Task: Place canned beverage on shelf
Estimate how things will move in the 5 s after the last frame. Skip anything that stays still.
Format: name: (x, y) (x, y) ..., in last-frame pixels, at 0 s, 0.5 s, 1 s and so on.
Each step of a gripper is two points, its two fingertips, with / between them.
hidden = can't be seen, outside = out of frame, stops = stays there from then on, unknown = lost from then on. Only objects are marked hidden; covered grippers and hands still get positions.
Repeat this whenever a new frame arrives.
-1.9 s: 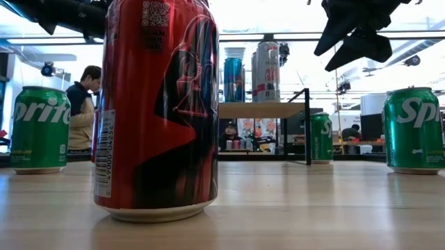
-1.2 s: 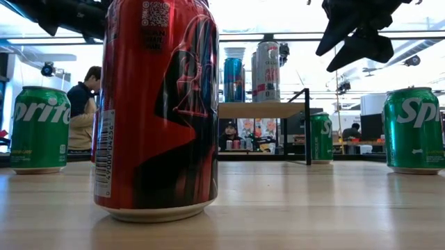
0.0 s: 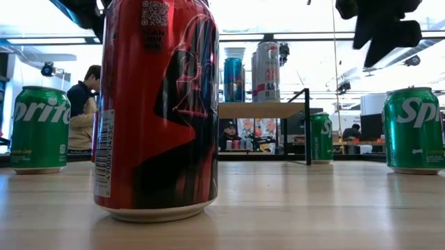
blue and silver Red Bull can: hidden hidden hidden hidden hidden hidden (324, 44) (291, 45) (250, 46) (275, 53) (283, 49)
robot's left gripper: (205, 55)/(207, 47) (199, 63)/(202, 52) (196, 71)/(200, 60) (195, 74)/(198, 63) (192, 84)/(196, 73) (191, 84)/(196, 72) (205, 39)/(205, 24) (220, 27)/(218, 5) (249, 30)/outside (266, 43)/(262, 11) (273, 42)/(271, 15)
robot's right gripper: (358, 49)/(368, 65) outside outside outside outside outside (354, 1)/(360, 30) (291, 21)/(297, 41) (265, 10)/(267, 31) (261, 17)/(266, 34) (260, 16)/(265, 33)

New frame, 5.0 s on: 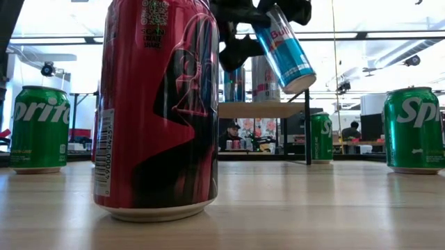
blue and silver Red Bull can: (283, 49) (285, 26) (262, 16) (233, 28) (209, 36) hidden hidden hidden hidden hidden hidden
robot's left gripper: (273, 42)/(271, 15) (284, 9)/outside (274, 7)/outside (240, 22)/(242, 3) (210, 27)/(212, 11) (189, 47)/(191, 31) (200, 51)/(204, 40) (214, 53)/(217, 43) (207, 70)/(210, 59) (211, 66)/(215, 56) (212, 63)/(216, 53)
robot's right gripper: (260, 16)/(265, 33) outside/(258, 6) outside outside outside/(289, 9) outside/(289, 4) (319, 23)/(331, 38) (334, 40)/(344, 53) (342, 14)/(344, 41) (336, 25)/(341, 50) (337, 32)/(344, 55)

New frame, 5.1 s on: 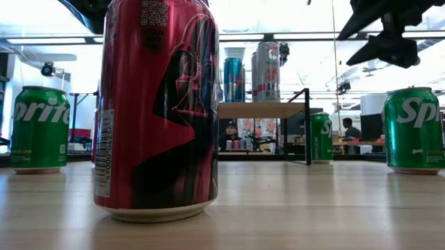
blue and silver Red Bull can: hidden (220, 72) (226, 72) (228, 69) (228, 53) (223, 67) (233, 74) (230, 75) stops
robot's left gripper: (212, 63)/(216, 52) (223, 63)/(228, 53) (234, 66)/(240, 57) (236, 65)/(243, 57) (235, 43)/(240, 34) (229, 55)/(235, 48) (238, 60)/(246, 51) (235, 56)/(242, 48) (229, 50)/(237, 42) (206, 39)/(217, 28) (191, 79)/(201, 71)

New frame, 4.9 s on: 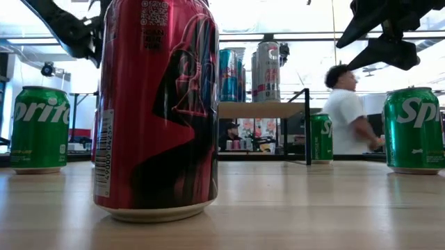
robot's left gripper: (188, 74)/(198, 66) (212, 82)/(222, 73) (213, 84)/(223, 76) (211, 93)/(222, 87) (218, 97)/(230, 91) (200, 83)/(209, 79) (179, 67)/(186, 57) (168, 53)/(170, 43) (168, 32)/(168, 22) (174, 31)/(174, 23) (155, 55)/(157, 51)
robot's right gripper: (339, 48)/(347, 67) (338, 48)/(347, 68) (339, 49)/(347, 68) (339, 53)/(348, 71) (340, 53)/(349, 71) (340, 56)/(347, 72) (319, 51)/(327, 64) (318, 78)/(330, 91) (322, 79)/(336, 92) (363, 93)/(382, 102) (341, 58)/(356, 66)

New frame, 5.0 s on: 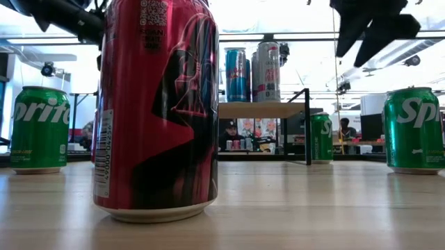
green Sprite can: (414, 131) (414, 131) (414, 131) (407, 133) (360, 150) (353, 151) (351, 151) (350, 151) (336, 151) (318, 151) (315, 151)
robot's left gripper: (155, 55)/(157, 51) (131, 77)/(133, 75) (141, 73)/(143, 71) (143, 63)/(147, 58) (139, 52)/(142, 44) (145, 23)/(147, 12) (149, 29)/(152, 15) (155, 30)/(159, 15) (149, 40)/(154, 26) (155, 51)/(160, 36) (164, 54)/(167, 37)
robot's right gripper: (341, 58)/(356, 66) (413, 62)/(426, 73) (390, 78)/(404, 85) (427, 96)/(434, 101) (406, 104)/(418, 115) (374, 112)/(375, 126) (389, 158)/(383, 151) (396, 167)/(394, 164) (382, 144)/(377, 141) (353, 157)/(348, 150) (364, 156)/(361, 151)

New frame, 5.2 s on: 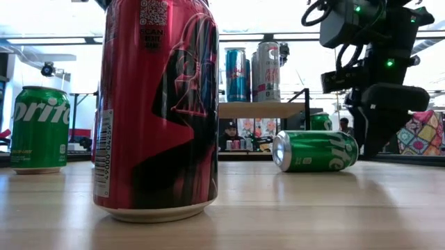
green Sprite can: (315, 151) (307, 151) (293, 142) (258, 97) (237, 58) (231, 47) (227, 44) hidden hidden hidden hidden
robot's left gripper: (168, 62)/(172, 46) (172, 64)/(176, 46) (183, 56)/(187, 37) (198, 25)/(197, 11) (211, 32)/(201, 19) (228, 41)/(217, 35) (224, 44)/(210, 38) (224, 43)/(213, 26) (228, 46)/(222, 24) (231, 51)/(229, 33) (232, 52)/(228, 36)
robot's right gripper: (366, 156)/(356, 148) (334, 150)/(322, 142) (322, 164)/(317, 163) (262, 85)/(275, 109) (231, 37)/(245, 71) (228, 23)/(241, 58) (228, 14)/(241, 50) (254, 42)/(264, 71) (290, 57)/(293, 66) (438, 62)/(434, 75) outside

